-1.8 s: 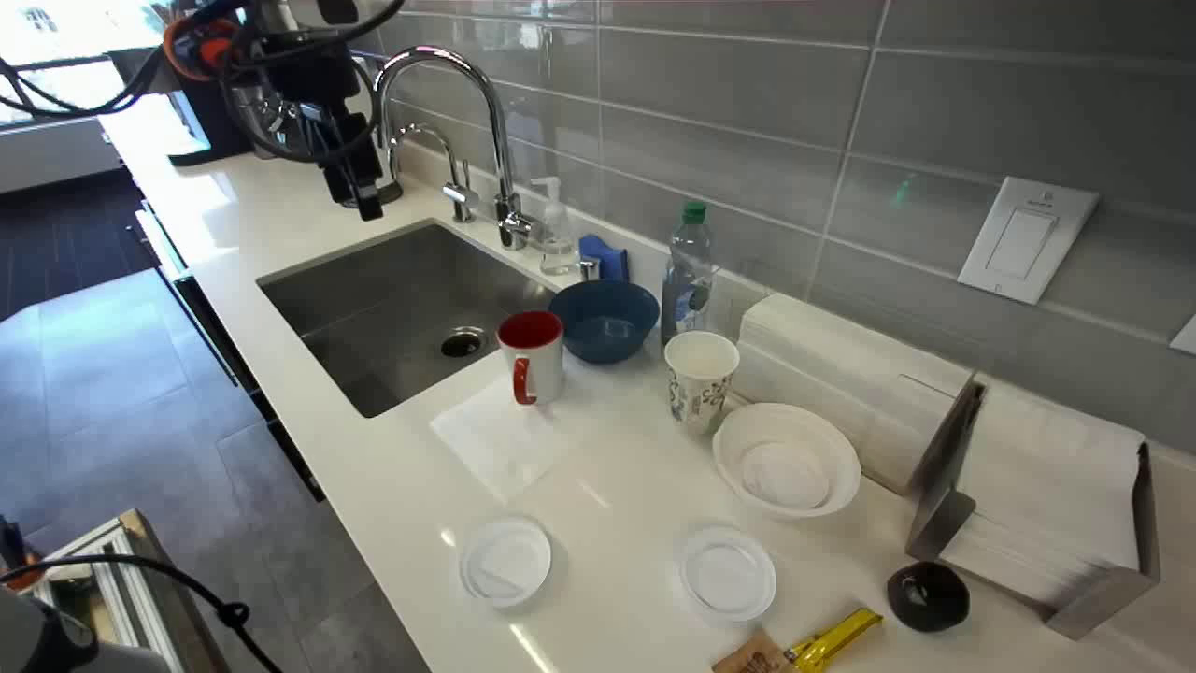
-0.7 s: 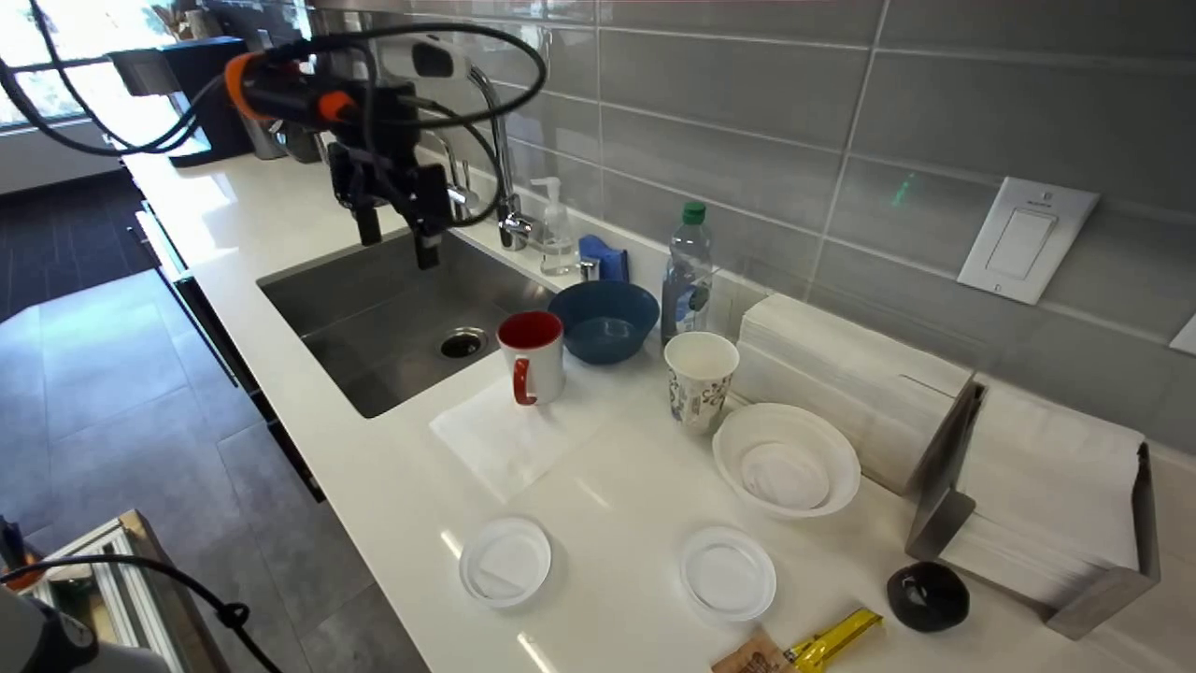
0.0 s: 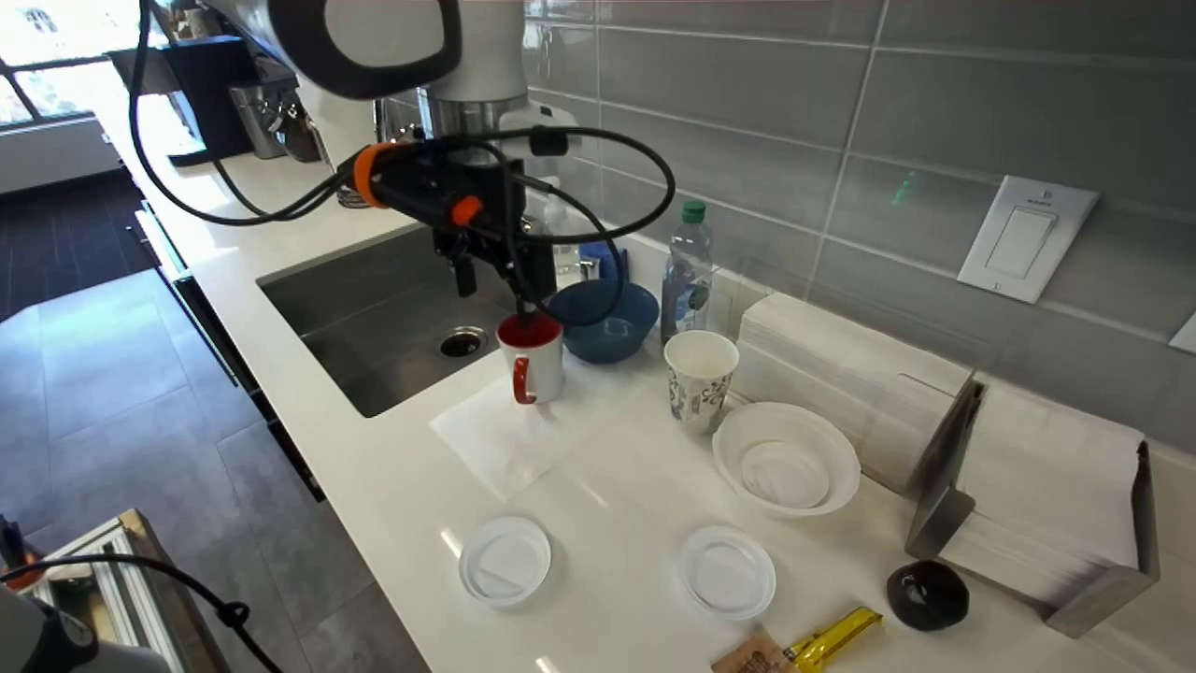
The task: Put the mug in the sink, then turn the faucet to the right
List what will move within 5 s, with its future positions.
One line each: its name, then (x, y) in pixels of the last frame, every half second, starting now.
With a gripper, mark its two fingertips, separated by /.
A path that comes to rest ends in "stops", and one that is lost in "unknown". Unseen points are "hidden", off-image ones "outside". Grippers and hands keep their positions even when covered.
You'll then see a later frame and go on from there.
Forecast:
white mug with red handle: (531, 357) (531, 357) (531, 357) (531, 357) (531, 357) (532, 356) (533, 355) (533, 355) (520, 325) (462, 274) (432, 255)
gripper: (527, 326)/(472, 298) (530, 326)/(476, 298) (564, 340)/(515, 310) (570, 356)/(534, 324) (563, 351)/(549, 337) (558, 345)/(553, 340) (559, 353)/(545, 339) (554, 349)/(550, 345) (545, 318)/(541, 314) (488, 262)/(483, 259) (448, 232)/(443, 231)

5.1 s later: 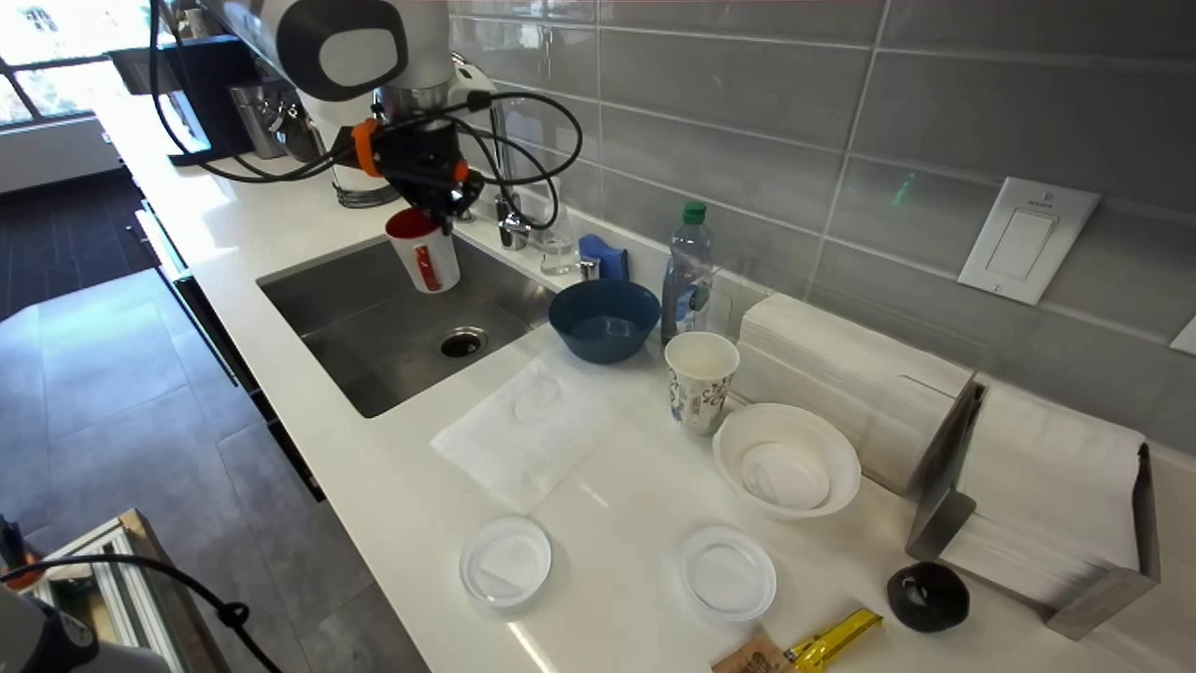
white mug with red handle: (424, 250) (427, 251) (437, 264) (461, 280) (471, 298) (477, 311) (482, 322) (481, 330) (479, 335) stops
gripper: (448, 233)/(443, 232) (450, 233)/(445, 232) (461, 250)/(456, 249) (479, 268)/(475, 266) (489, 296)/(486, 293) (486, 303)/(484, 300) (496, 316)/(494, 314) (489, 331)/(488, 328) (489, 338)/(488, 335) (483, 339)/(483, 336) (478, 338)/(478, 335)

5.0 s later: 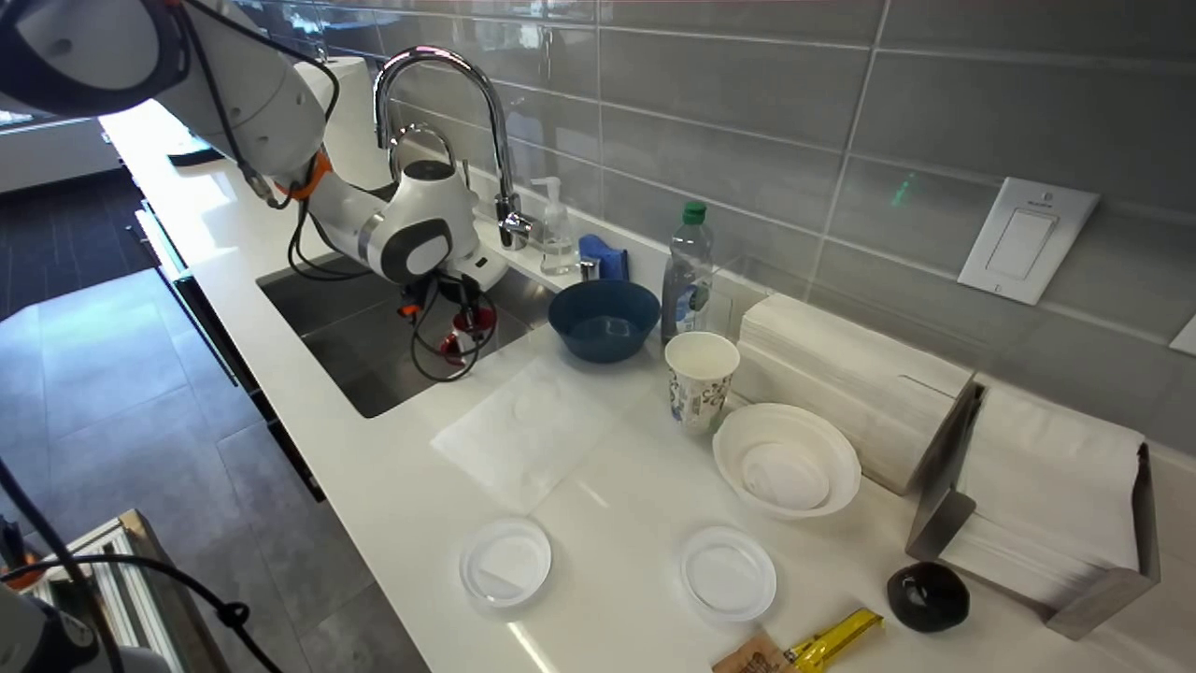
gripper: (478, 338)/(478, 335) (478, 340)/(477, 336) (476, 349)/(472, 329) (467, 315)/(456, 284) (430, 281)/(405, 255) (410, 228)/(369, 208) (407, 219)/(364, 199) (381, 178)/(341, 155) (362, 118)/(339, 91) (368, 110)/(347, 88) (387, 111)/(366, 91)

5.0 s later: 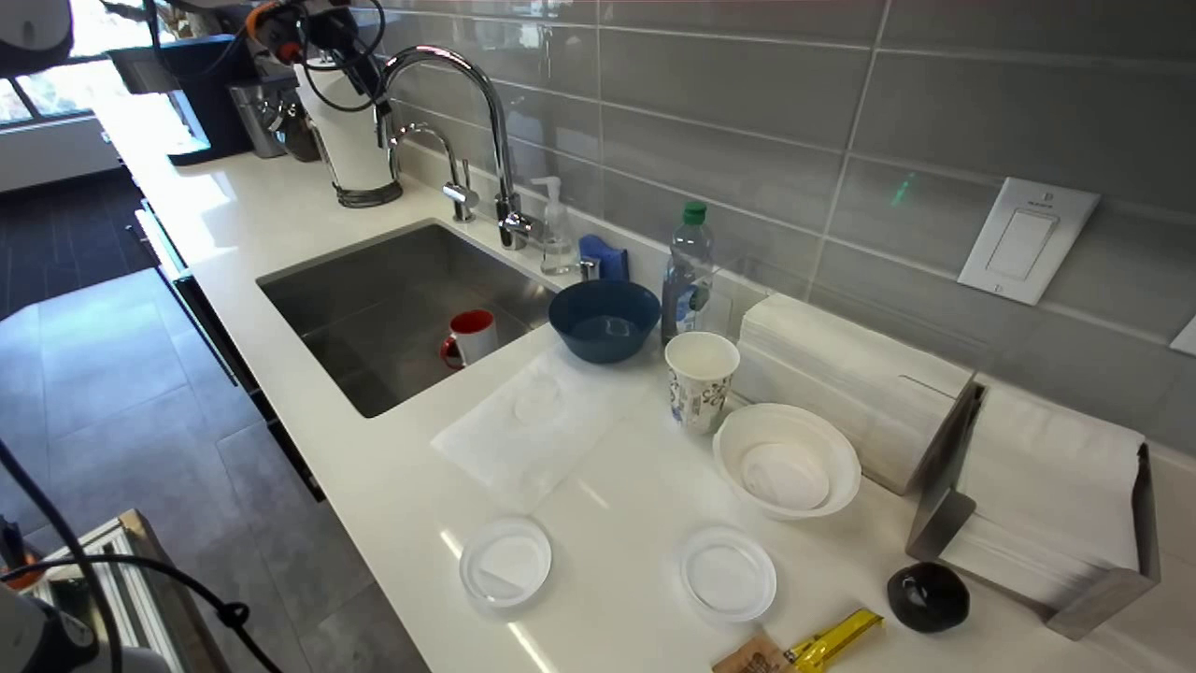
large chrome gooseneck faucet: (456, 135) (456, 135) (455, 135) (455, 137) (457, 139) (461, 141) (465, 142) (470, 143) stops
gripper: (387, 111)/(366, 91) (397, 118)/(379, 102) (392, 126)/(377, 115) (401, 121)/(385, 114) (412, 125)/(390, 123) (413, 139)/(388, 139) (424, 149)/(398, 150) (440, 154)/(414, 155) (449, 157)/(424, 156) (455, 159)/(432, 157) (457, 159)/(434, 157)

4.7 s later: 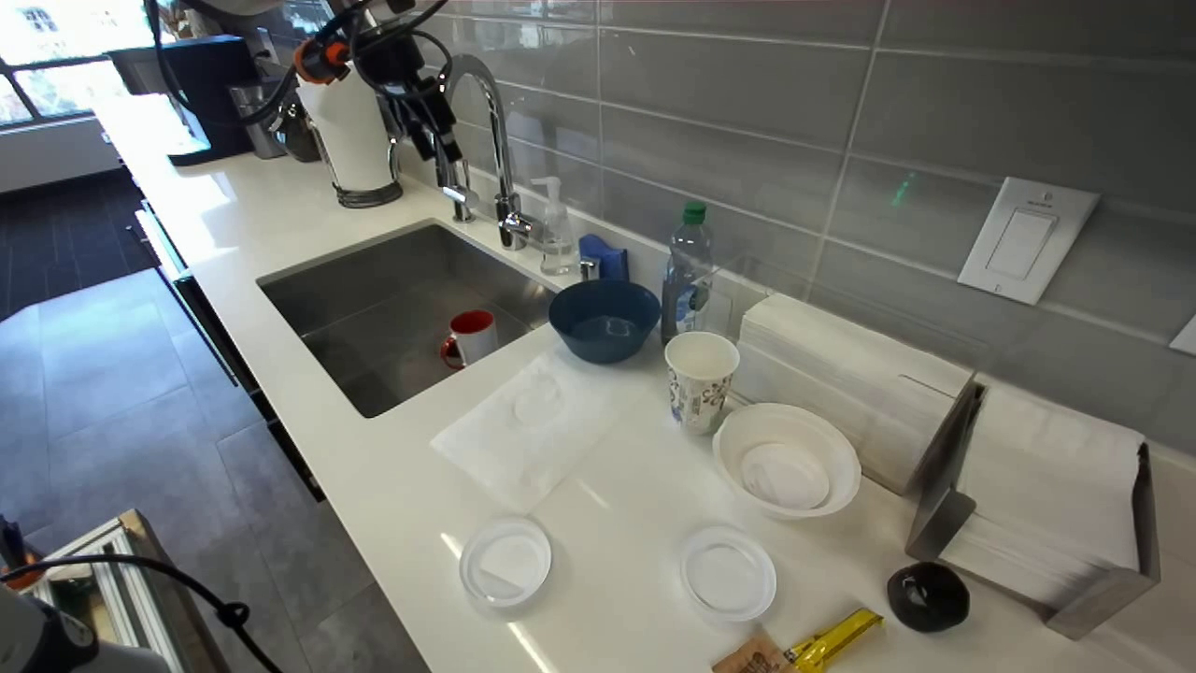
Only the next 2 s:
gripper: (457, 159)/(433, 157) (455, 158)/(432, 156) (406, 137)/(376, 138) (366, 108)/(315, 118) (363, 121)/(300, 135)

